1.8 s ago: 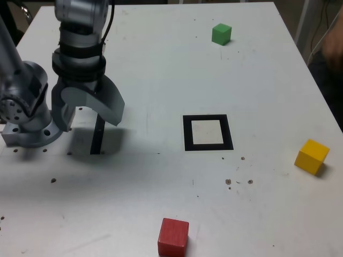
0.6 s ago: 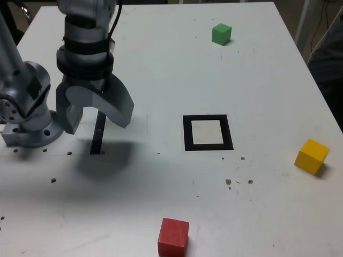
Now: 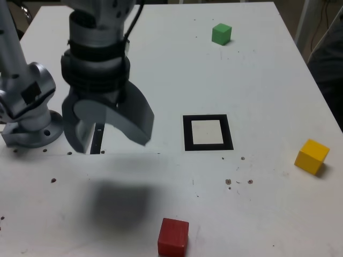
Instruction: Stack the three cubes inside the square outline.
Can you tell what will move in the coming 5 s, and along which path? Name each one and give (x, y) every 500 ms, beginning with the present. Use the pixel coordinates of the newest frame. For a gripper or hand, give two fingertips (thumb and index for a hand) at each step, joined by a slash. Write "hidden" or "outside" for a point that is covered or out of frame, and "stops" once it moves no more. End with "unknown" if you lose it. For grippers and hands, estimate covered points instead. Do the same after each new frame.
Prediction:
red cube: (173, 238) (173, 238) (173, 238) (173, 238) (173, 238) (173, 238) (173, 238) (166, 237) (161, 231) (163, 199) (174, 153)
gripper: (145, 152)/(87, 140) (160, 187)/(97, 175) (180, 223)/(115, 208) (192, 236)/(131, 218) (201, 248)/(144, 229) (199, 249)/(148, 232) (168, 238)/(151, 233) (167, 237)/(153, 232) (167, 237)/(153, 232) (161, 201)/(146, 197) (176, 151)/(162, 148)

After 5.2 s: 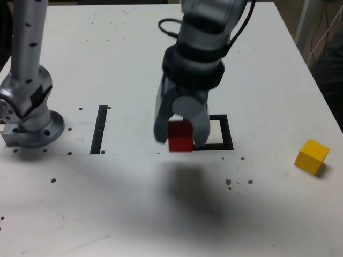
red cube: (181, 136) (195, 129) (205, 125) (209, 128) stops
gripper: (182, 139)/(168, 136) (198, 127)/(186, 124) (204, 129)/(193, 127) (237, 137)/(194, 126) (234, 136)/(191, 125) (236, 113)/(190, 104) (264, 119)/(216, 106) (306, 132)/(253, 121) (339, 150)/(282, 140) (342, 158)/(285, 145) (338, 170)/(286, 142)

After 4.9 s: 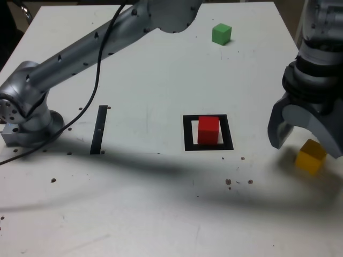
yellow cube: (312, 157) (312, 157) (312, 157) (311, 157) (308, 156) (301, 148) (272, 113) (235, 98) (214, 103) (211, 110) (212, 113)
human hand: outside outside outside outside (289, 56)/(289, 51) (301, 55)/(296, 52) (310, 54)/(307, 56) stops
gripper: (339, 169)/(286, 143) (342, 168)/(290, 141) (341, 177)/(292, 151) (322, 175)/(294, 160) (316, 175)/(296, 163) (315, 173)/(295, 162) (294, 133)/(272, 124) (243, 107)/(221, 102) (223, 117)/(202, 114) (219, 125)/(199, 122) (247, 130)/(197, 121)

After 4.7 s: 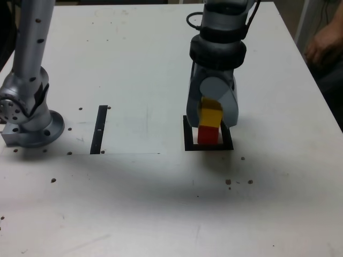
gripper: (244, 128)/(199, 121) (246, 130)/(196, 121) (231, 102)/(183, 94) (228, 68)/(185, 59) (245, 50)/(204, 41) (246, 35)/(208, 26) (240, 32)/(206, 20) (239, 32)/(209, 16) (240, 40)/(212, 24) (235, 49)/(213, 35) (223, 42)/(215, 37)

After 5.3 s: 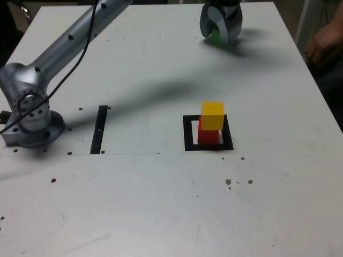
green cube: (221, 34) (221, 28) (220, 24) (218, 33) (215, 57) (210, 80) (212, 90) (213, 97) (214, 100) stops
gripper: (223, 42)/(215, 37) (224, 42)/(215, 36) (229, 34)/(218, 29) (224, 40)/(211, 35) (221, 70)/(206, 67) (215, 93)/(199, 89) (216, 102)/(200, 98) (222, 111)/(201, 106) (248, 117)/(198, 105) (249, 103)/(197, 94) (241, 86)/(187, 79)

